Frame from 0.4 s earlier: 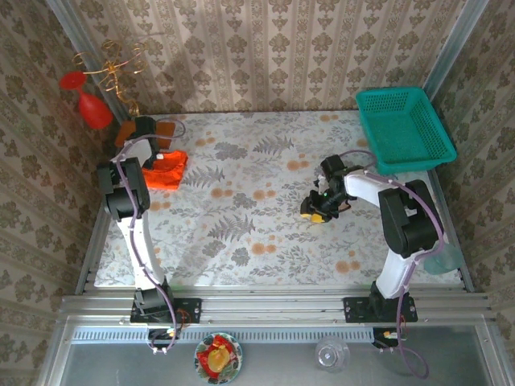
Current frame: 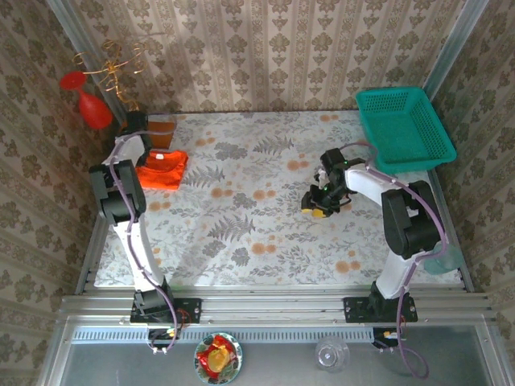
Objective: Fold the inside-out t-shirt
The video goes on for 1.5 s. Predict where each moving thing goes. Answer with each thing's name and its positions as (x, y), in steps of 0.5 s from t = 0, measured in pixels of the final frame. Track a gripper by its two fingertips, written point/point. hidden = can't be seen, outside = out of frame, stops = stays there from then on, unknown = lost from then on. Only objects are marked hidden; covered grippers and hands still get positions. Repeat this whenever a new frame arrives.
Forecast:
robot's left gripper: (116, 156)/(130, 161) (119, 166)/(149, 165) (136, 205)/(164, 199) (148, 183)/(175, 180)
robot's right gripper: (304, 211)/(313, 214) (314, 192)/(340, 197) (339, 185)/(368, 186) (351, 177)/(379, 180)

